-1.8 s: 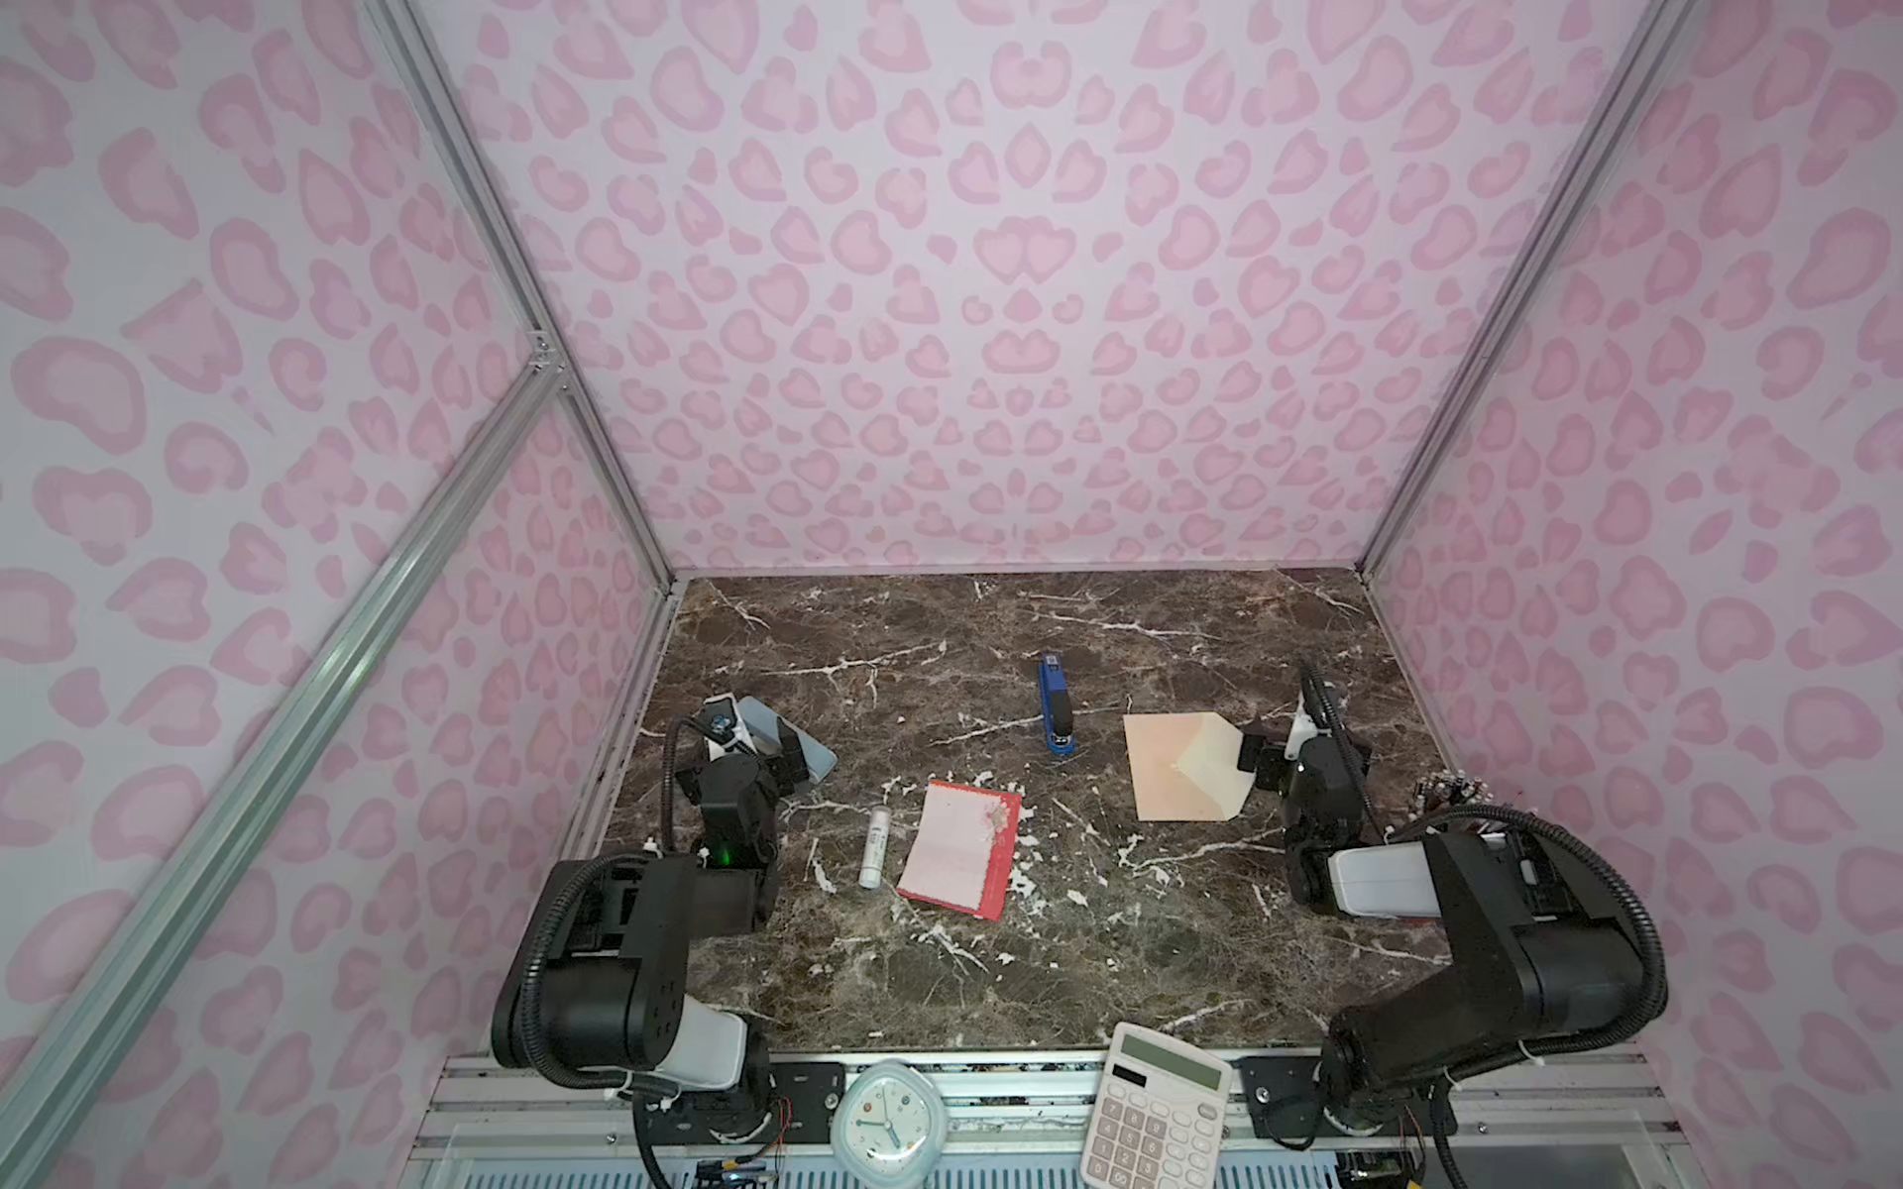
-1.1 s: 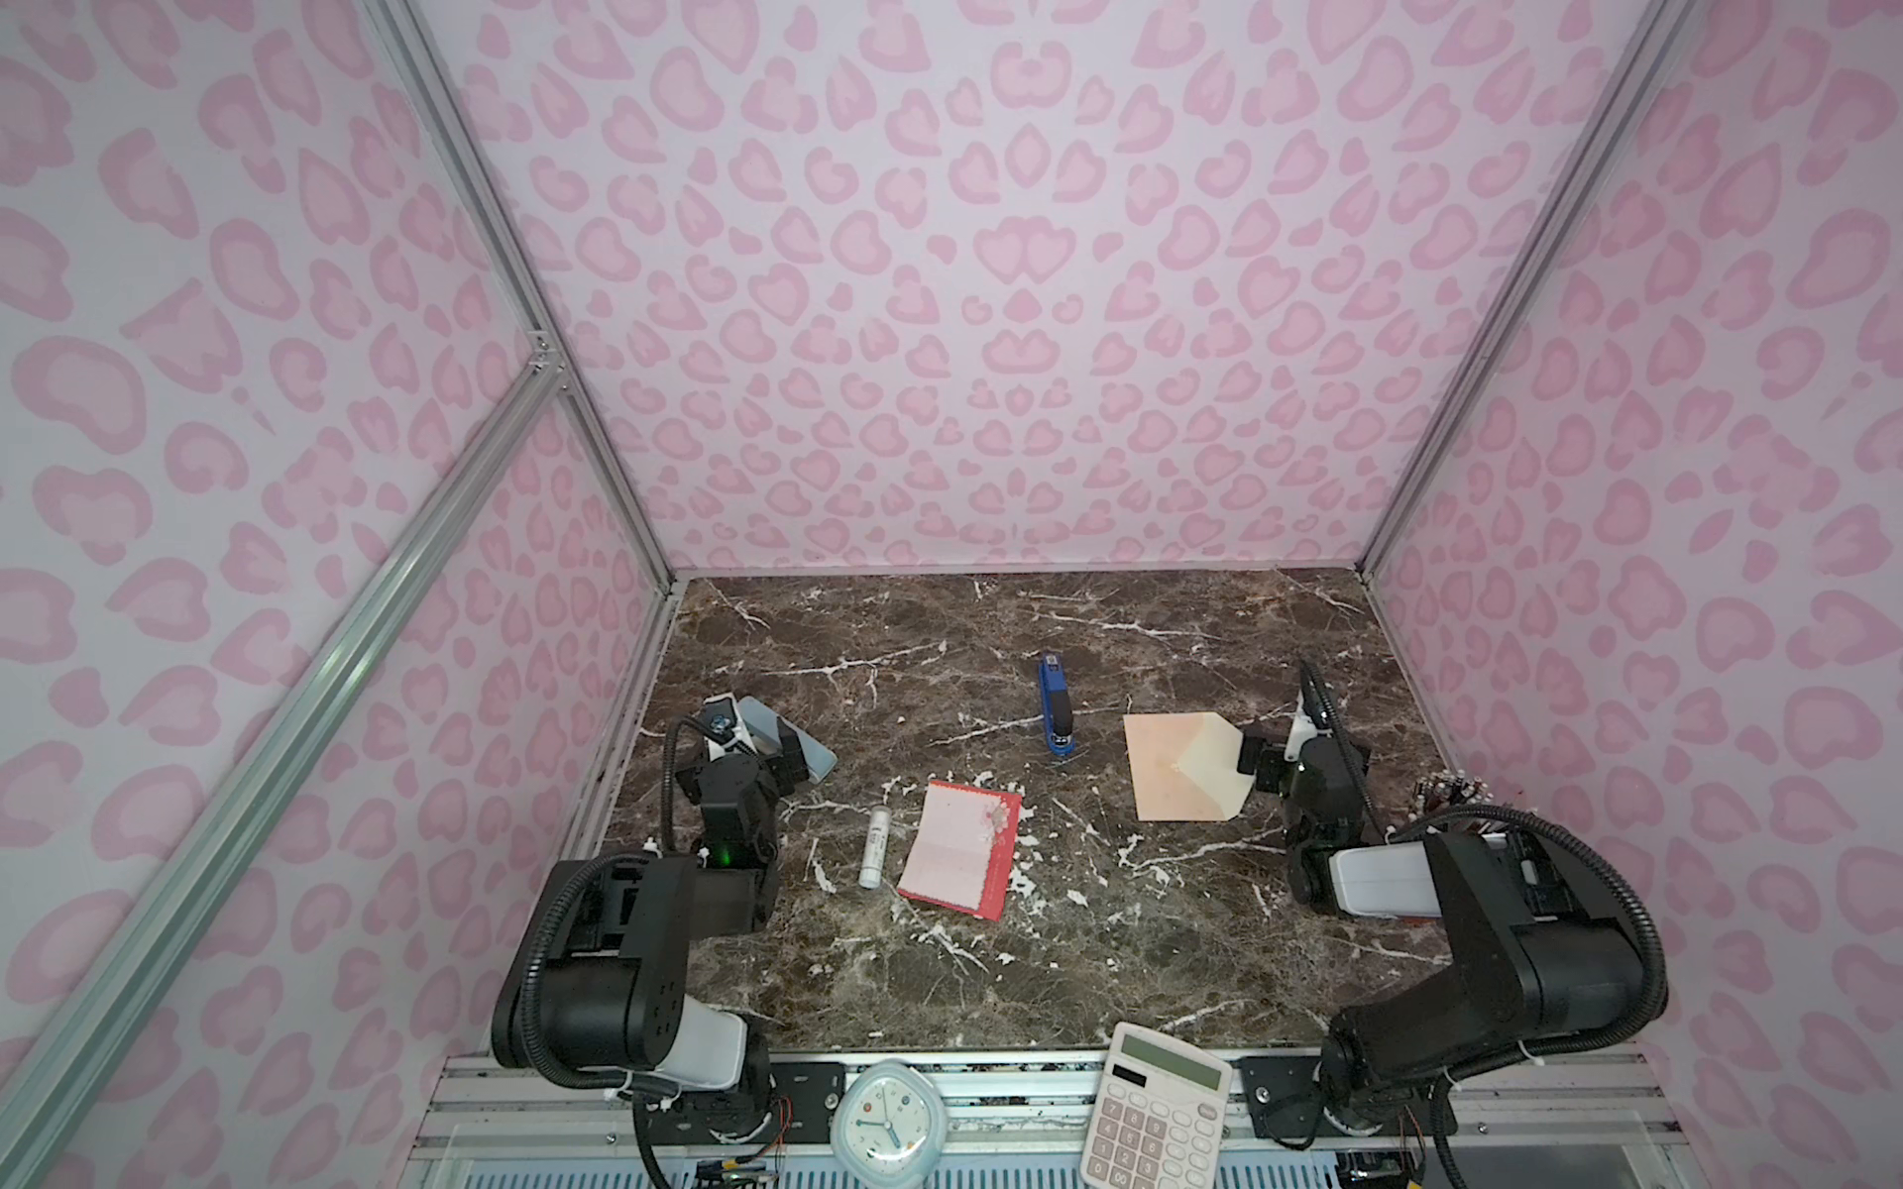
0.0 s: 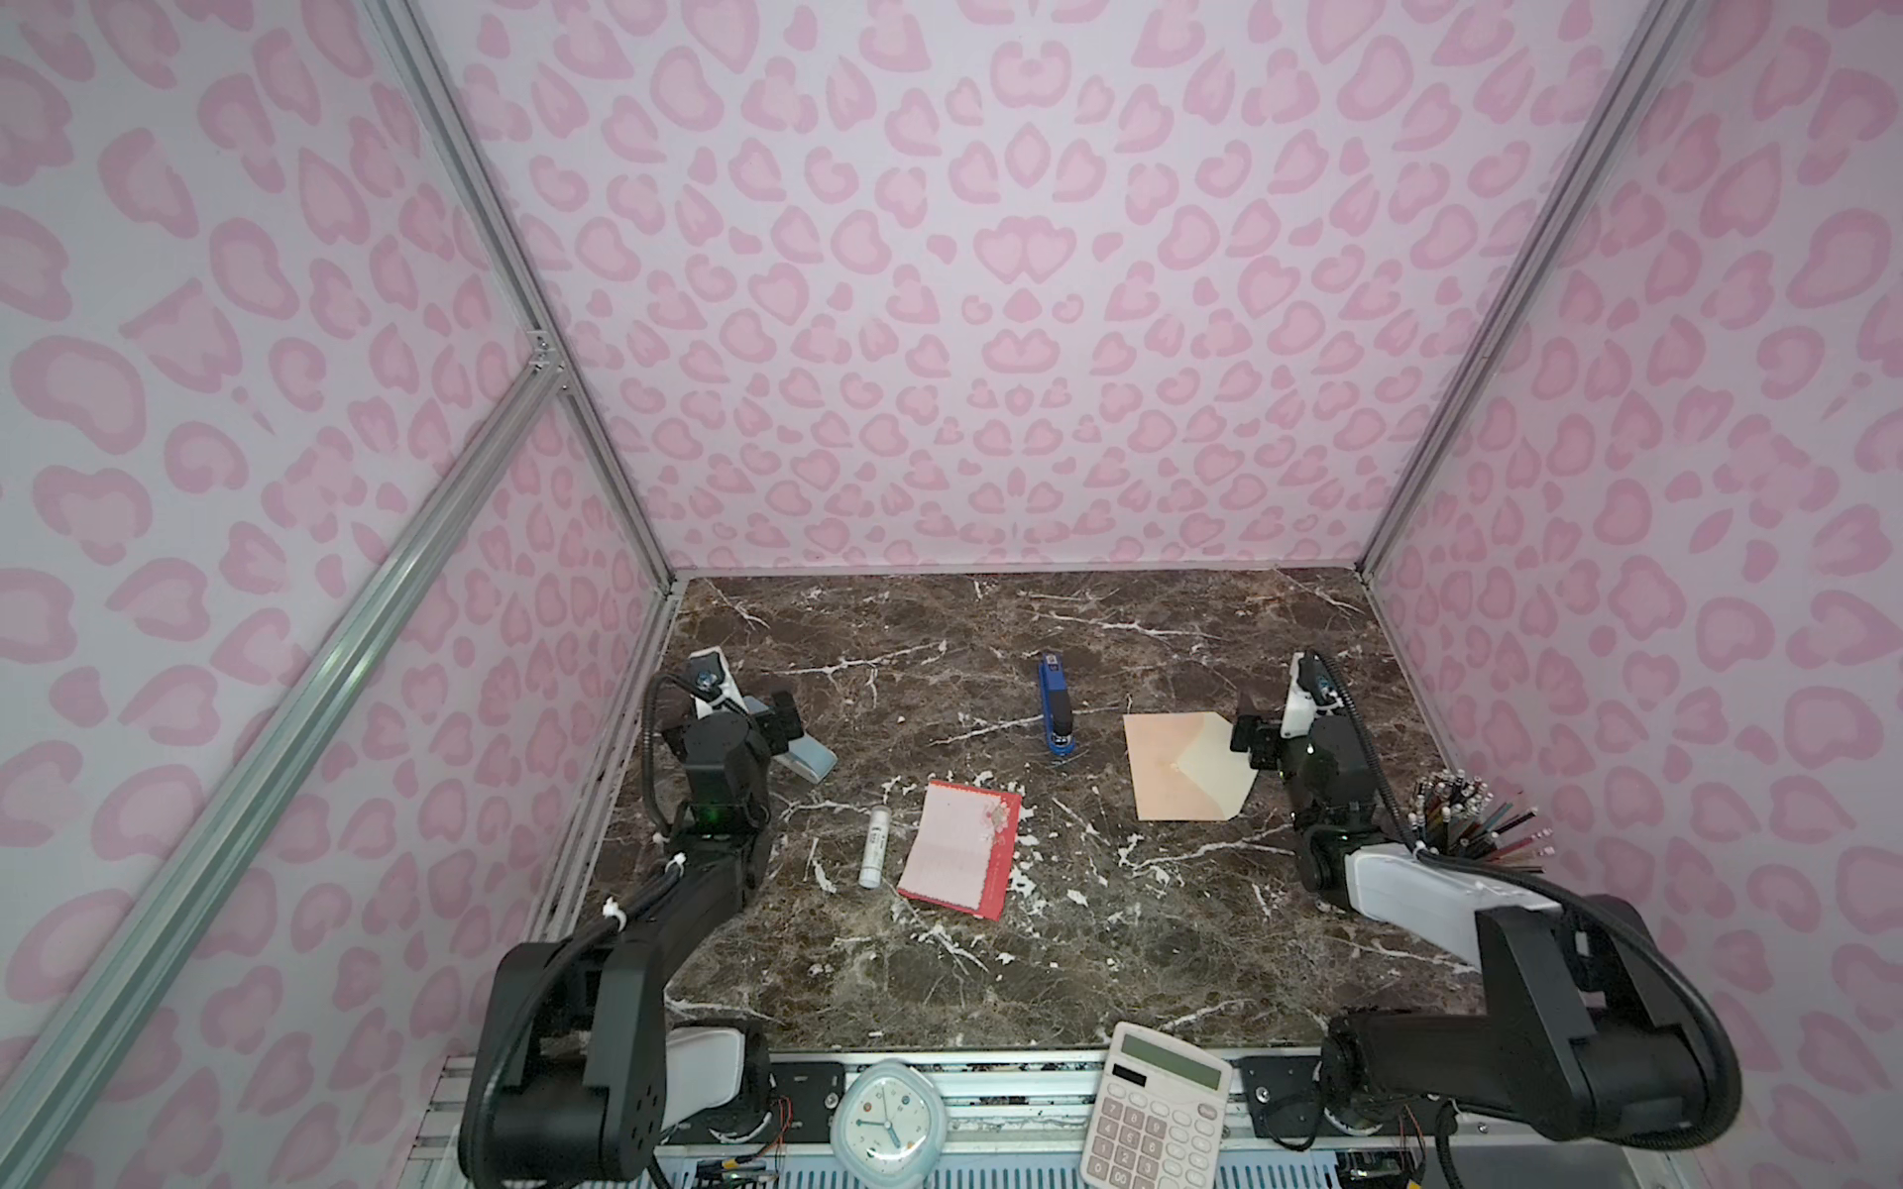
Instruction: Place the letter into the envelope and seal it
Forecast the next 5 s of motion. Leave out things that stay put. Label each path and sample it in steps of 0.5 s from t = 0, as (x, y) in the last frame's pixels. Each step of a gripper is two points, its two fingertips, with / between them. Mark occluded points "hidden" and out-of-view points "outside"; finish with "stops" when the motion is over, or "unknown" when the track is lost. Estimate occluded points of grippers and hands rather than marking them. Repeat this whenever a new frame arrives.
red and pink letter with white back: (960, 847) (960, 847) (960, 847) (960, 847) (960, 847) (964, 847) (974, 849) (972, 765) (967, 666) (969, 630) (971, 594)
robot's left gripper: (695, 699)/(771, 680) (756, 697)/(805, 683) (874, 841)/(919, 823) (883, 877)/(925, 858) (896, 880)/(934, 865) (914, 878)/(940, 868) (924, 875)/(930, 873) (939, 790)/(940, 790) (950, 657)/(951, 657) (954, 586)/(955, 586) (970, 598)/(970, 598)
robot's right gripper: (1248, 695)/(1324, 698) (1123, 688)/(1202, 689) (1054, 765)/(1120, 767) (1026, 795)/(1084, 800) (1036, 804)/(1092, 812) (1036, 796)/(1091, 804) (1038, 793)/(1092, 801) (1050, 757)/(1103, 770) (1100, 671)/(1131, 700) (1054, 625)/(1055, 676) (1009, 607)/(994, 660)

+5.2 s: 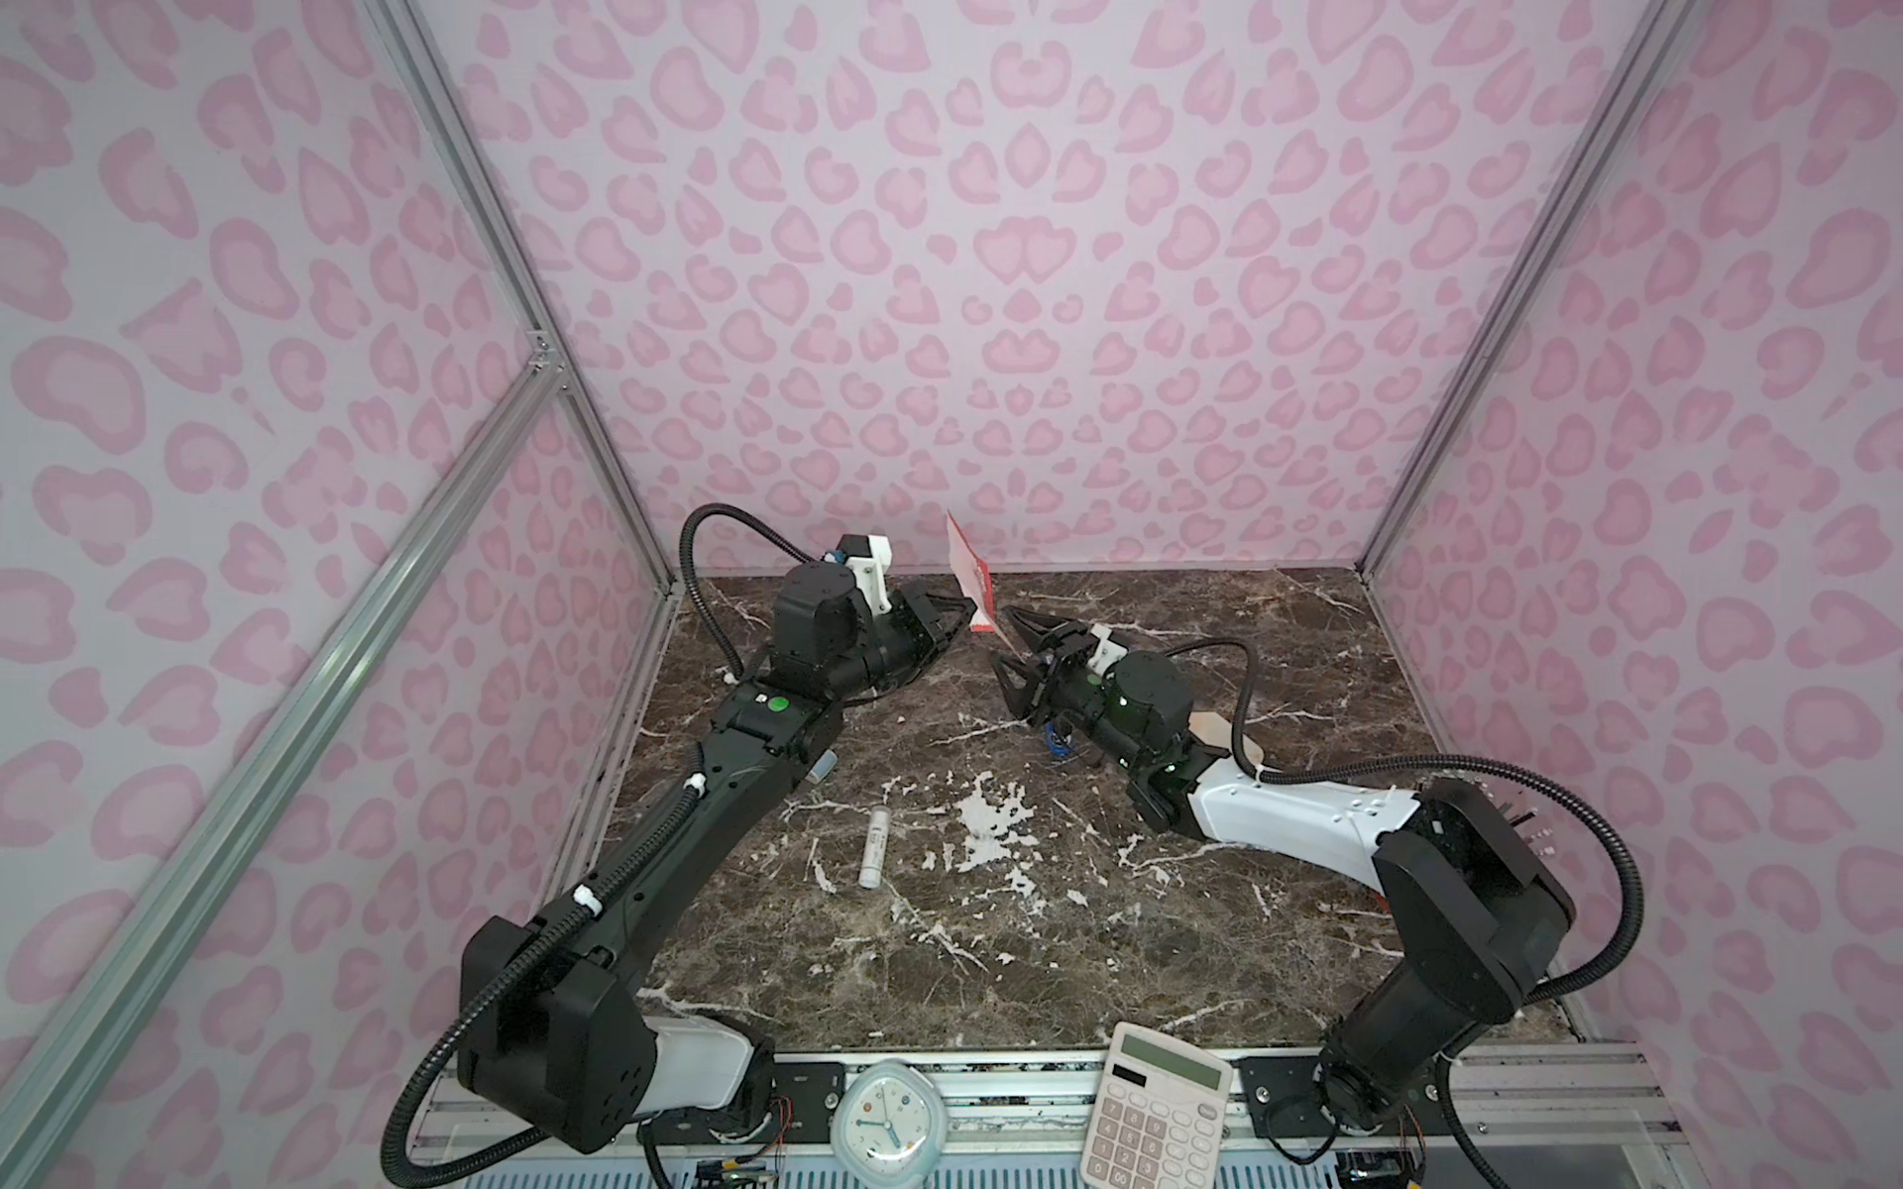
red and pink letter with white back: (972, 580) (994, 578) (1041, 603) (1094, 657) (1089, 702) (1070, 722) stops
robot's left gripper: (974, 605)/(975, 604) (967, 629)/(972, 624) (874, 633)/(900, 605) (894, 649)/(926, 628) (918, 708)/(948, 693) (940, 723)/(965, 710) (977, 727)/(997, 716) (989, 733)/(1009, 722) (1007, 735)/(1027, 726) (1023, 737)/(1040, 728) (1028, 736)/(1040, 730)
robot's right gripper: (1008, 608)/(992, 650) (1001, 615)/(1001, 617) (1061, 594)/(1061, 596) (1115, 655)/(1116, 656) (1111, 708)/(1112, 708) (1102, 725)/(1103, 725) (1095, 723)/(1096, 723) (1088, 725)/(1089, 725) (1074, 727)/(1075, 727) (1063, 724)/(1064, 724) (1054, 721)/(1055, 721)

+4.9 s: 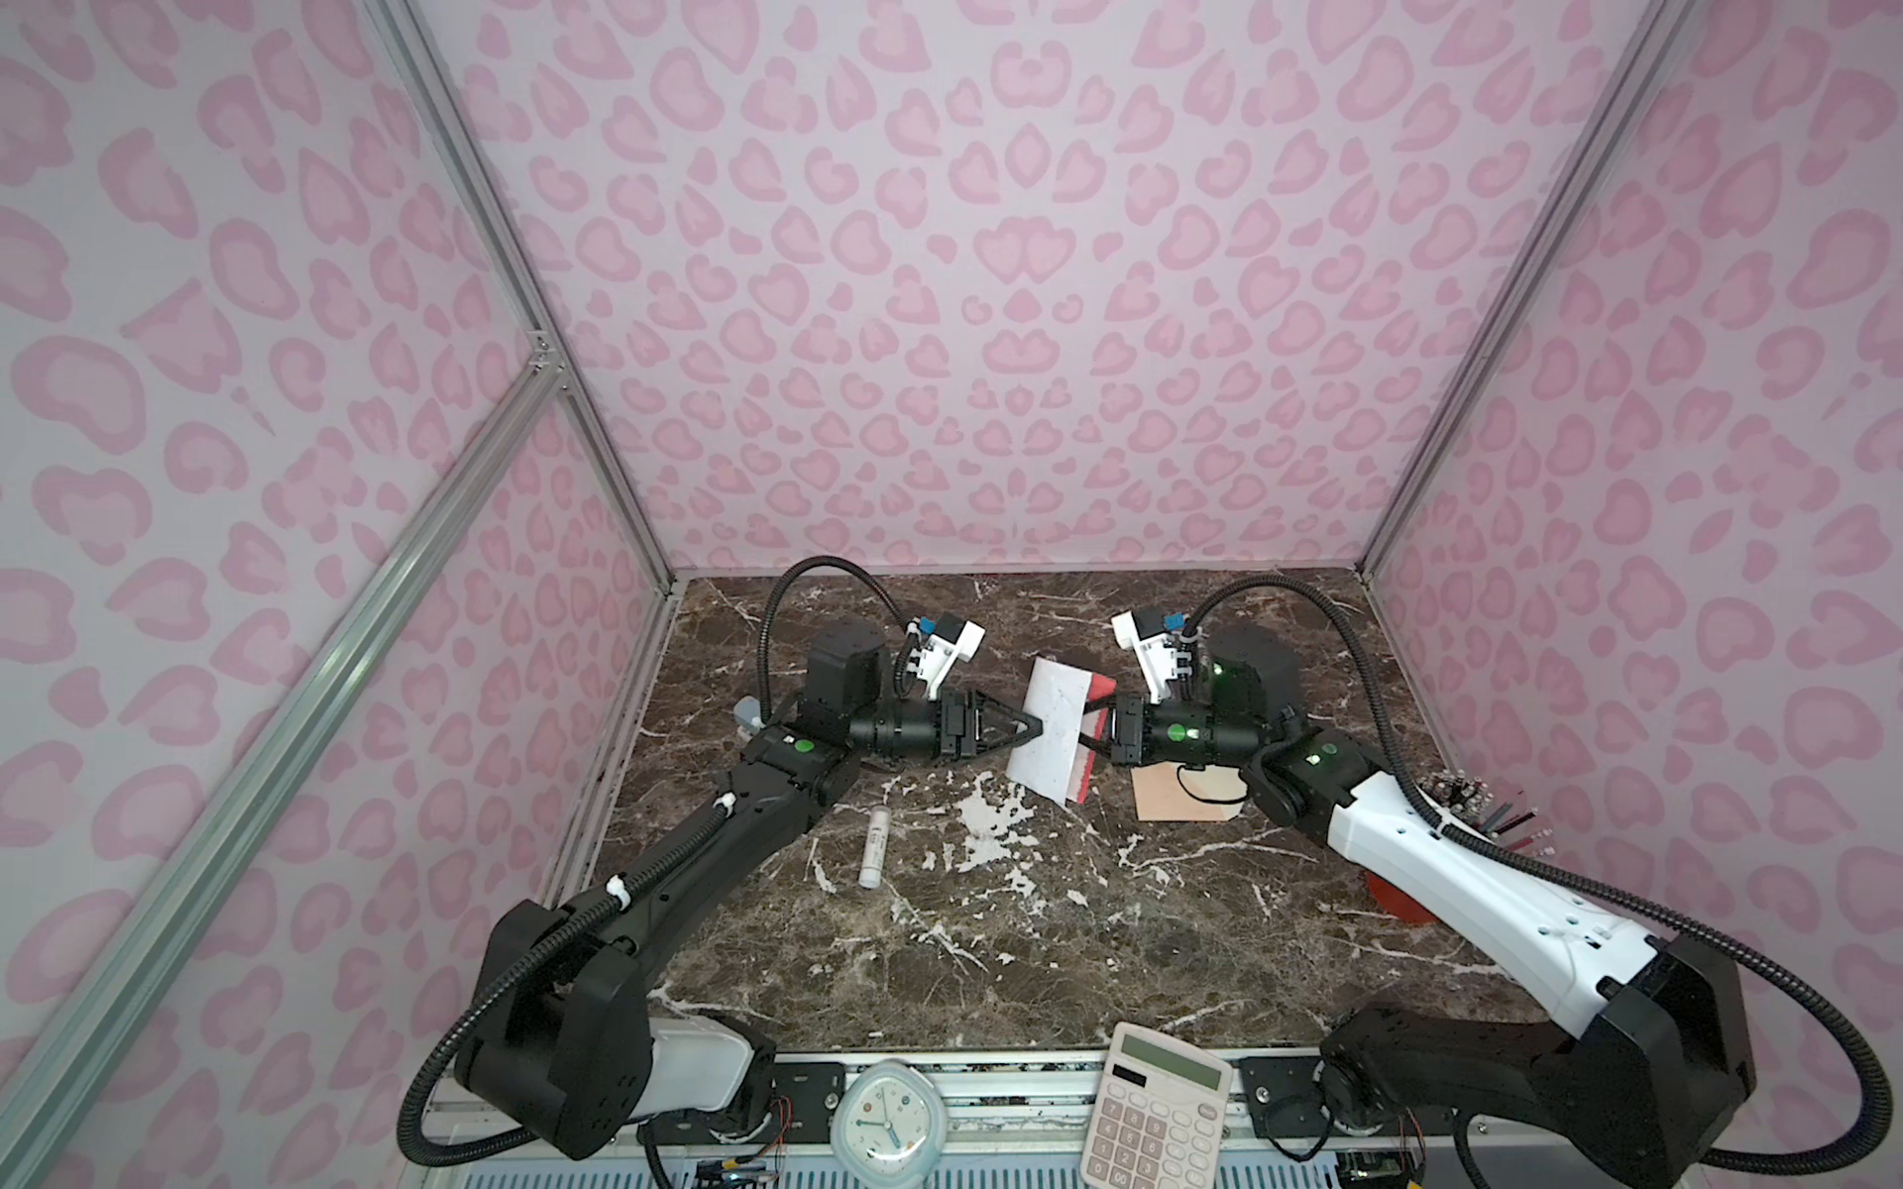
red and pink letter with white back: (1061, 731) (1059, 728) (1056, 725) (1017, 719) (1005, 755) (1010, 779) (1011, 782) (1016, 787) (1023, 796) (1020, 822) (1022, 839)
robot's left gripper: (1027, 737)/(1040, 729) (1032, 738)/(1038, 733) (1029, 732)/(1029, 732) (992, 730)/(993, 730) (978, 770)/(978, 770) (981, 793)/(981, 794) (981, 798)/(981, 799) (985, 800)/(985, 801) (986, 804)/(986, 805) (979, 785)/(1001, 836) (1005, 770)/(1023, 809)
robot's right gripper: (1054, 721)/(1055, 721) (1052, 722)/(1052, 722) (1057, 719)/(1071, 718) (1135, 703)/(1167, 682) (1091, 718)/(1110, 675) (1047, 745)/(1057, 695) (1020, 769)/(1025, 722) (1012, 785)/(1014, 748) (1028, 780)/(1028, 771) (1030, 774)/(1030, 772) (1034, 790)/(1034, 789)

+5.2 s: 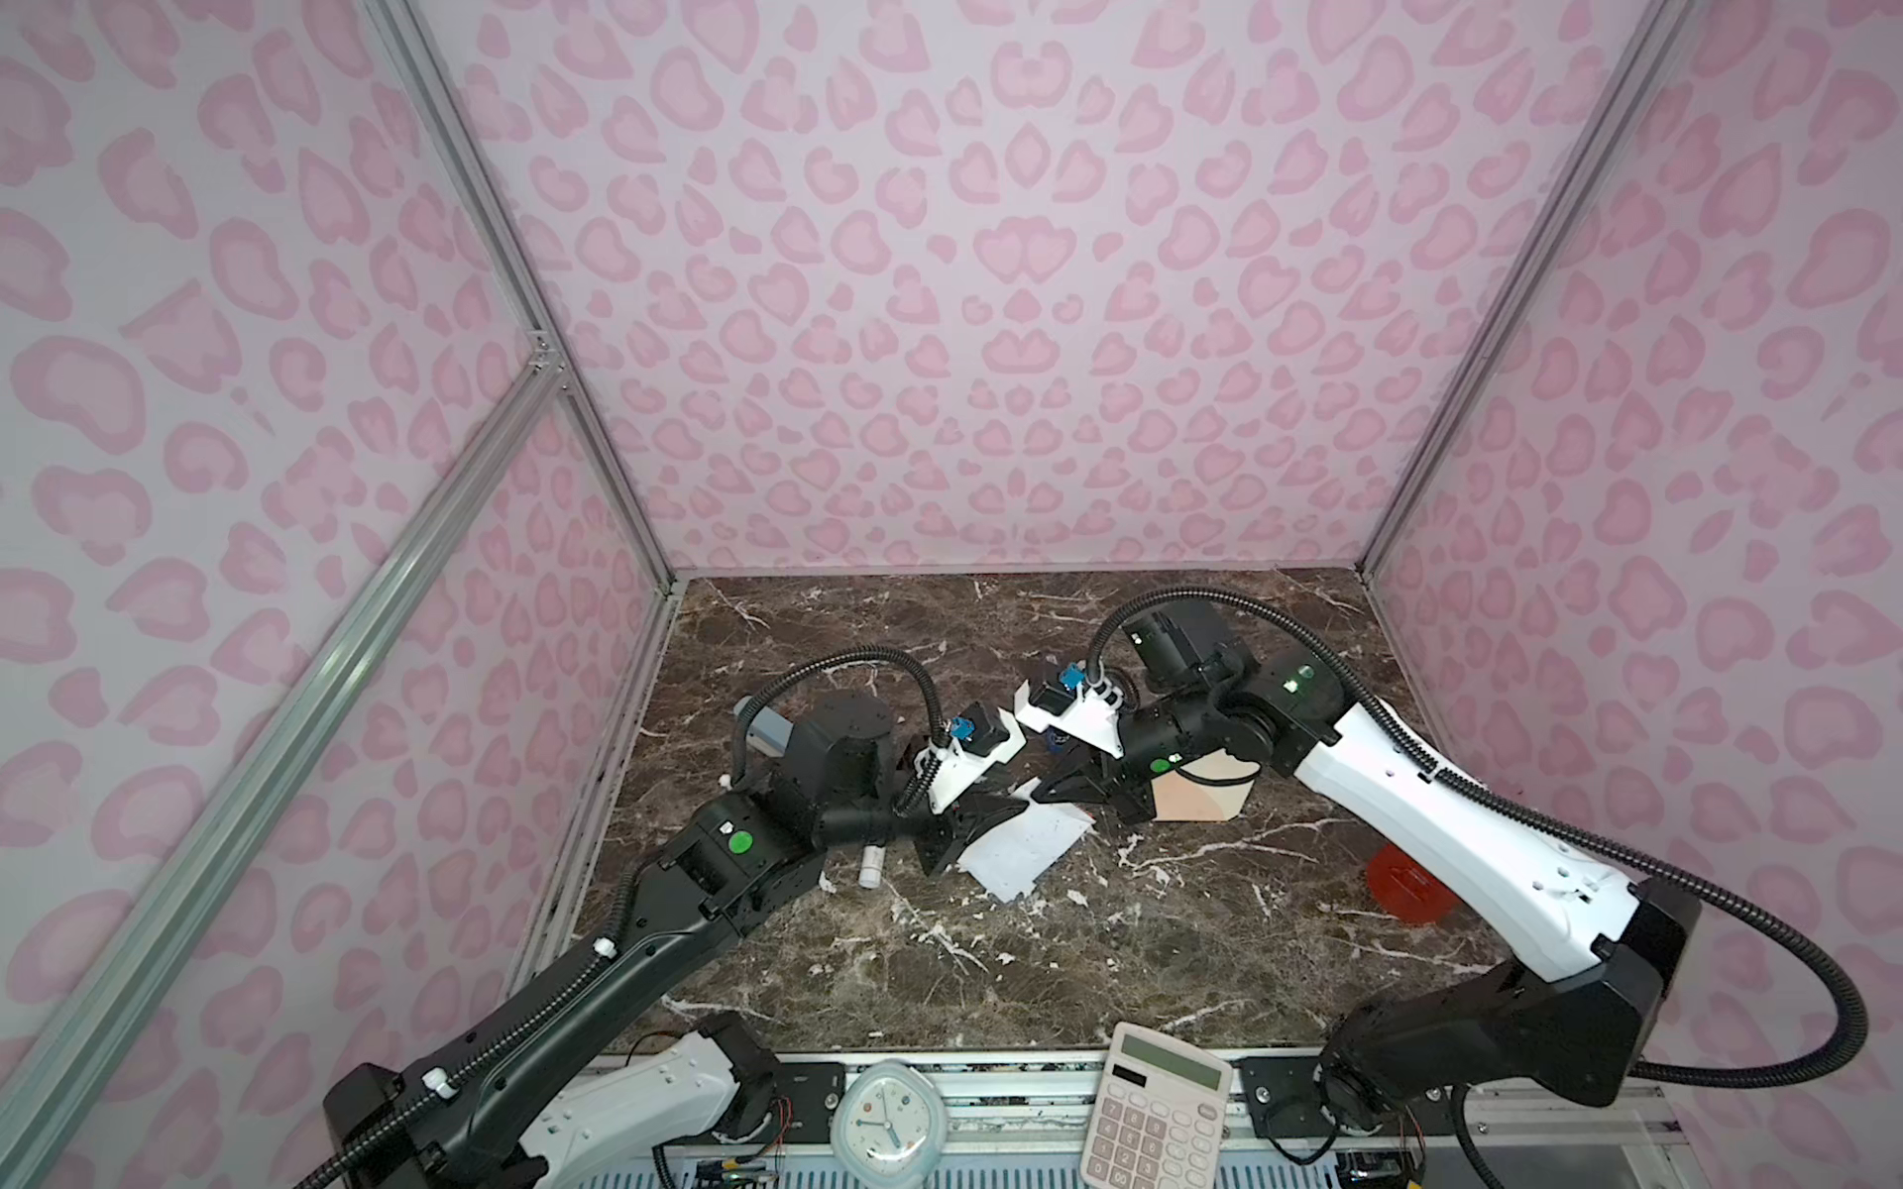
red and pink letter with white back: (1023, 844) (1025, 844) (1020, 844) (1025, 836) (1030, 830) (1030, 832) (1025, 826) (1020, 814) (1032, 803) (1052, 770) (1058, 769)
robot's right gripper: (1035, 796)/(1035, 794) (1039, 800)/(1039, 798) (1039, 822)/(1040, 796) (1036, 812)/(1036, 810) (1040, 797)/(1041, 795) (1046, 786)/(1047, 782) (1022, 785)/(1023, 762) (1018, 789)/(1019, 769) (1026, 769)/(1026, 766) (1046, 735)/(1046, 733) (1058, 743)/(1059, 741)

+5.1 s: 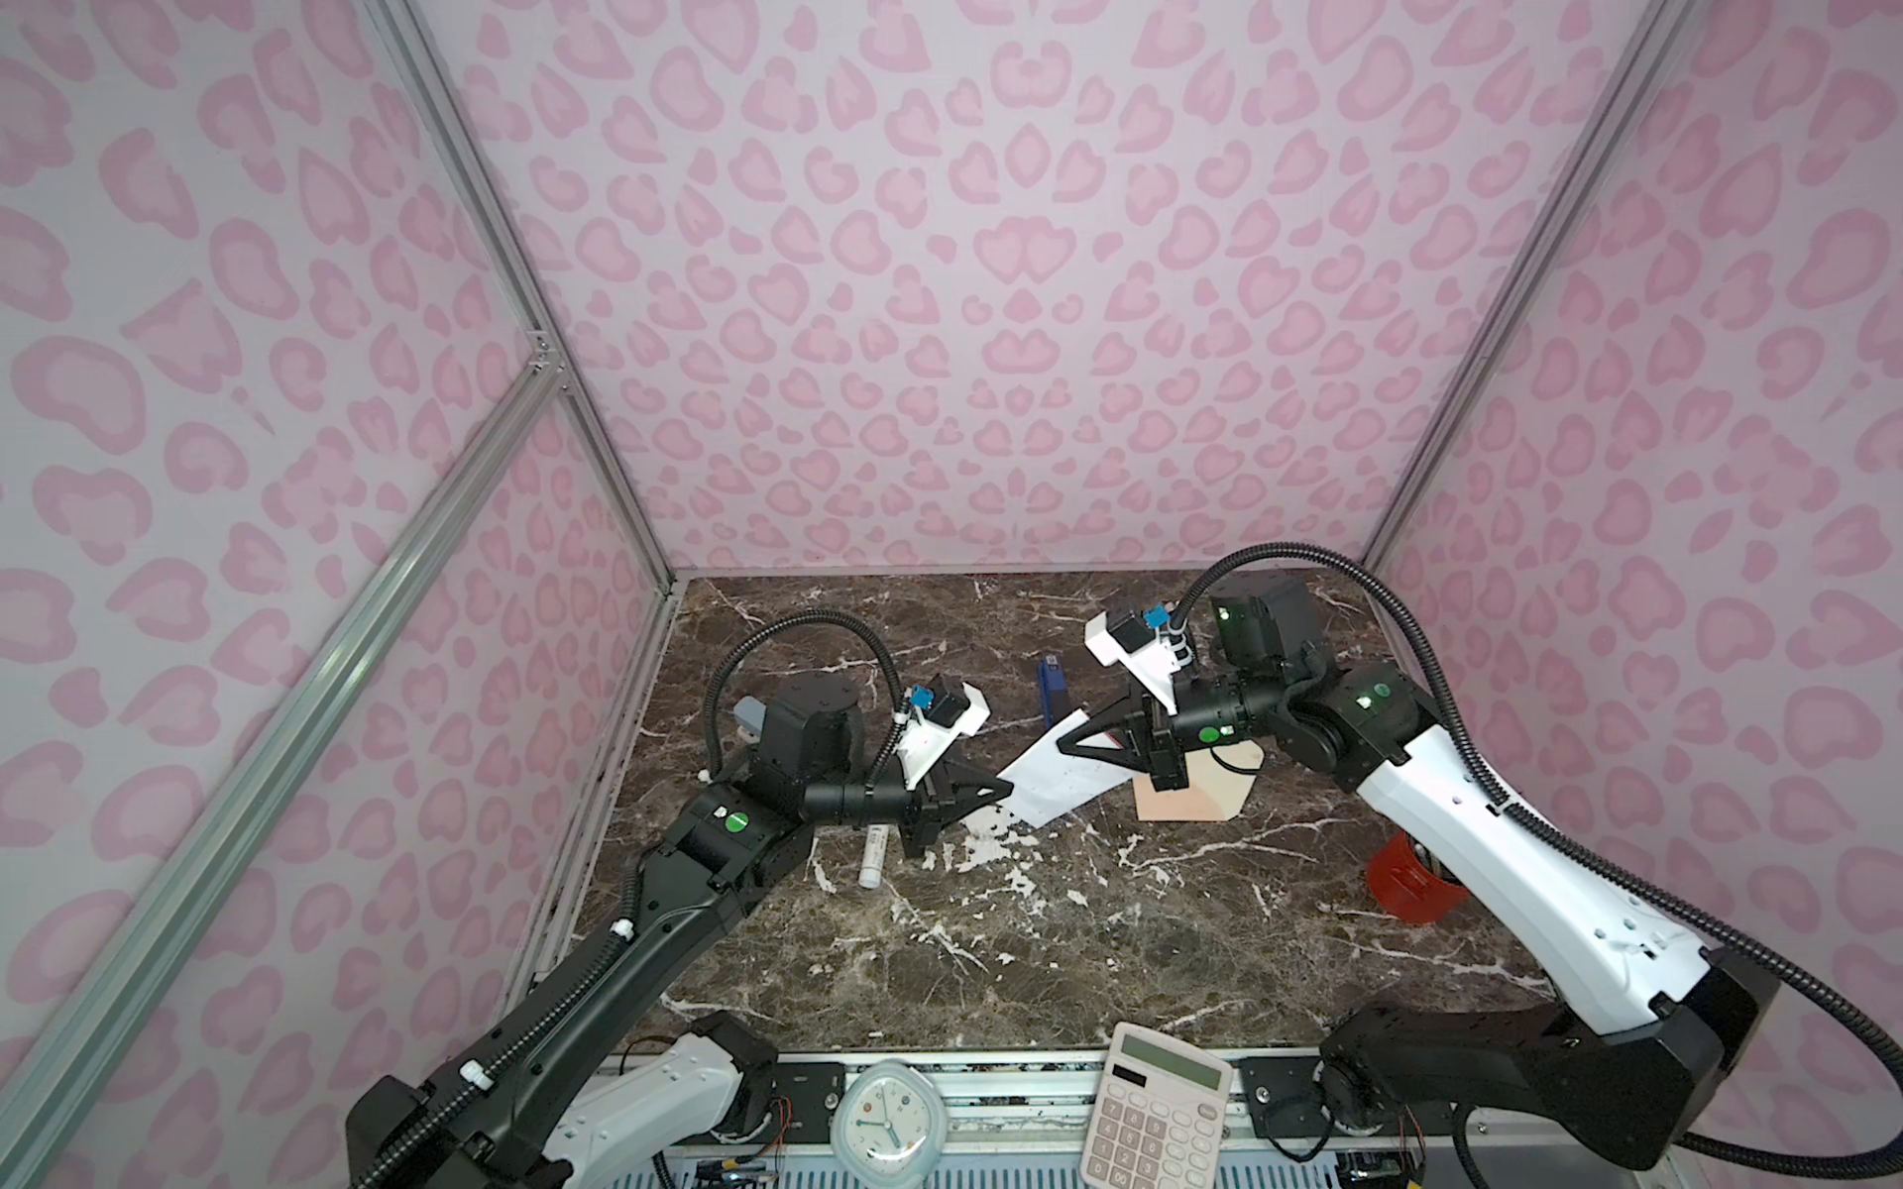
red and pink letter with white back: (1059, 770) (1044, 773) (1029, 776) (1031, 780) (1033, 784) (1035, 788) (1032, 789) (1037, 786) (1042, 787) (1044, 791) (1014, 767)
robot's right gripper: (1059, 745)/(1059, 742) (1056, 763)/(1060, 711) (1034, 787)/(1032, 743) (1023, 773)/(1023, 771) (1012, 776)/(1012, 771) (1008, 788)/(1006, 777) (1009, 782)/(1008, 779) (1025, 772)/(1025, 769) (1047, 772)/(1047, 770) (1069, 769)/(1070, 765) (1091, 732)/(1099, 708)

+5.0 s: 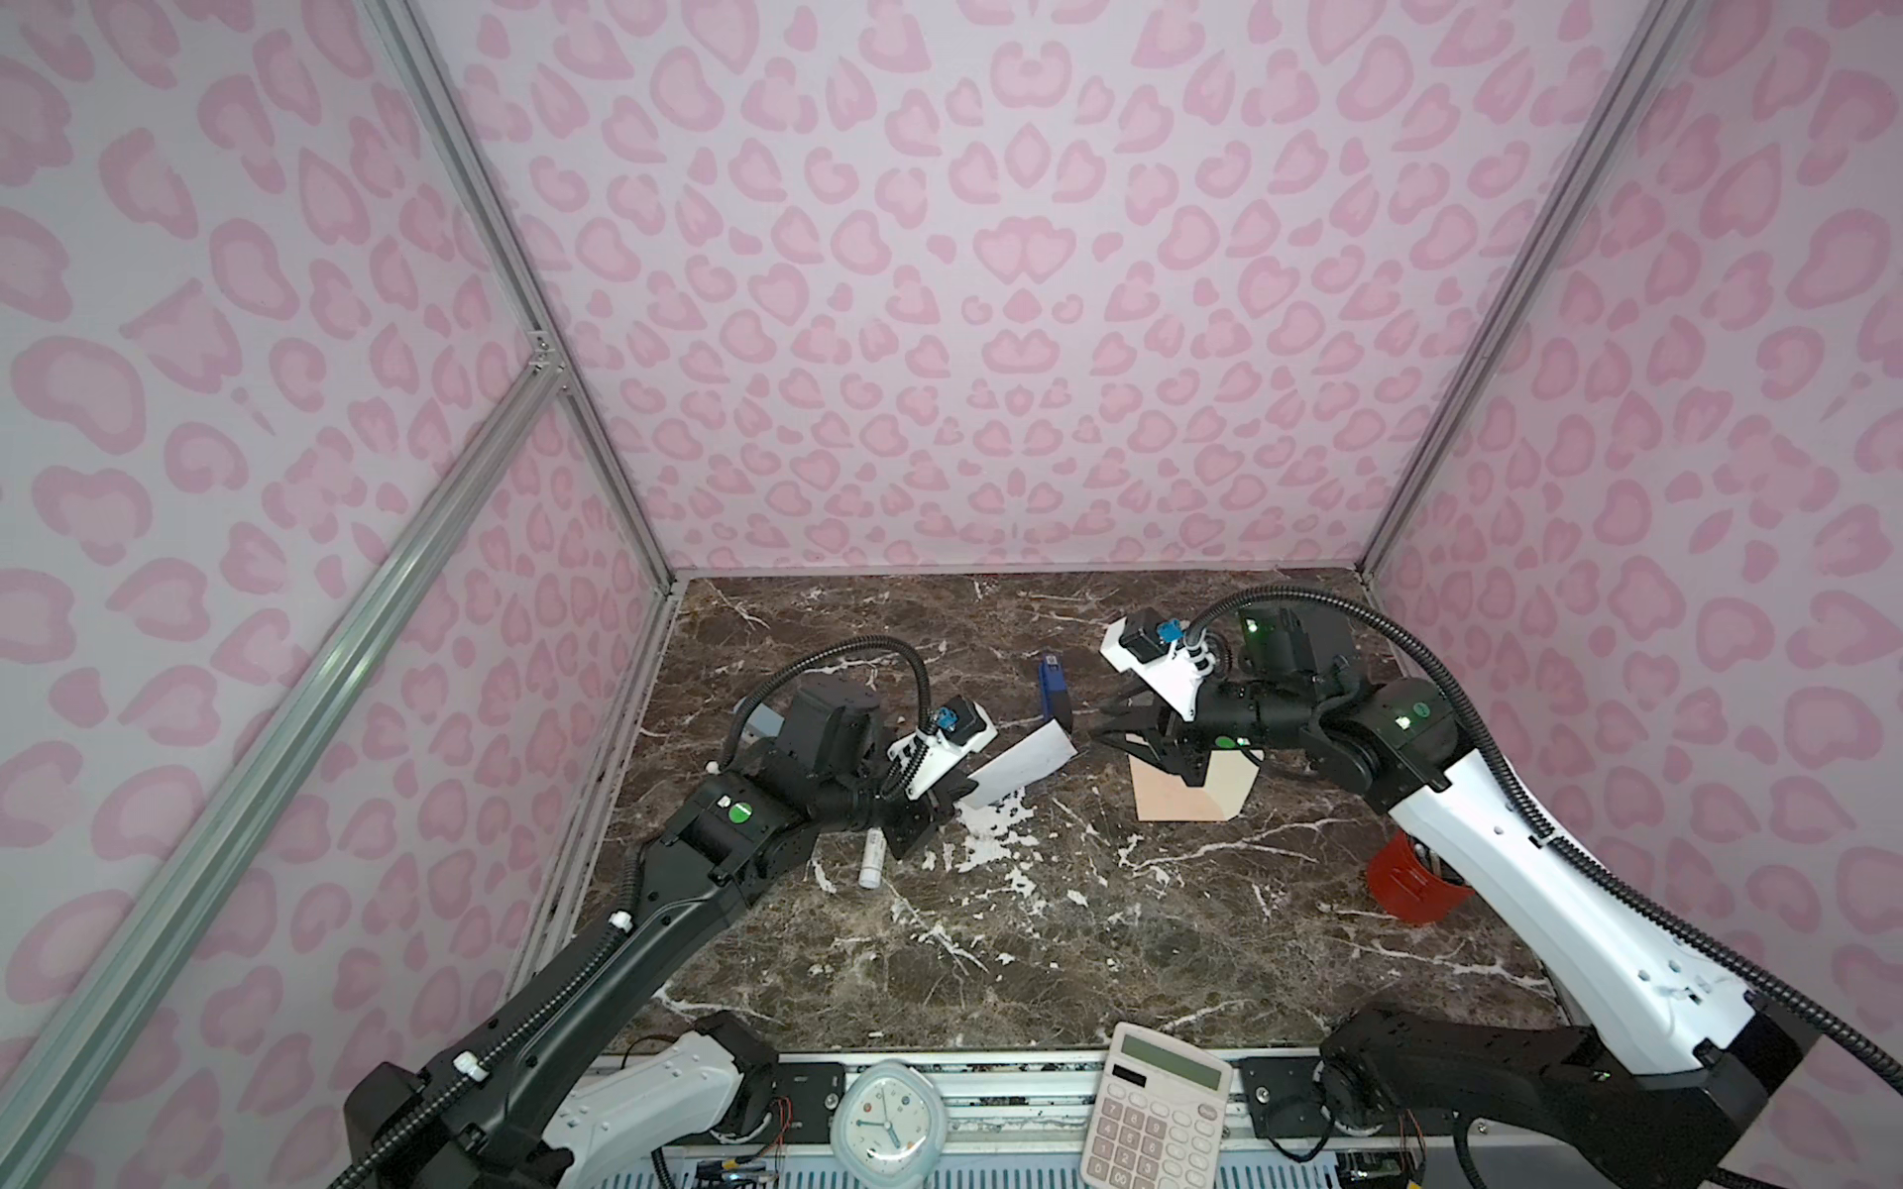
red and pink letter with white back: (1014, 767) (993, 731) (962, 723) (958, 734) (955, 744) stops
robot's left gripper: (974, 785)/(975, 786) (969, 756)/(970, 756) (944, 737)/(944, 737) (946, 747)/(947, 747) (933, 773)/(948, 764) (910, 770)/(946, 755) (897, 709)/(954, 704) (945, 723)/(1006, 735) (967, 730)/(1027, 746) stops
robot's right gripper: (1091, 732)/(1099, 708) (1099, 706)/(1115, 688) (1092, 718)/(1110, 703) (1081, 723)/(1100, 708) (1083, 724)/(1103, 709) (1112, 715)/(1135, 700) (1193, 686)/(1222, 687) (1229, 727)/(1268, 743) (1238, 748)/(1272, 768) (1233, 750)/(1254, 762) (1244, 761)/(1245, 761)

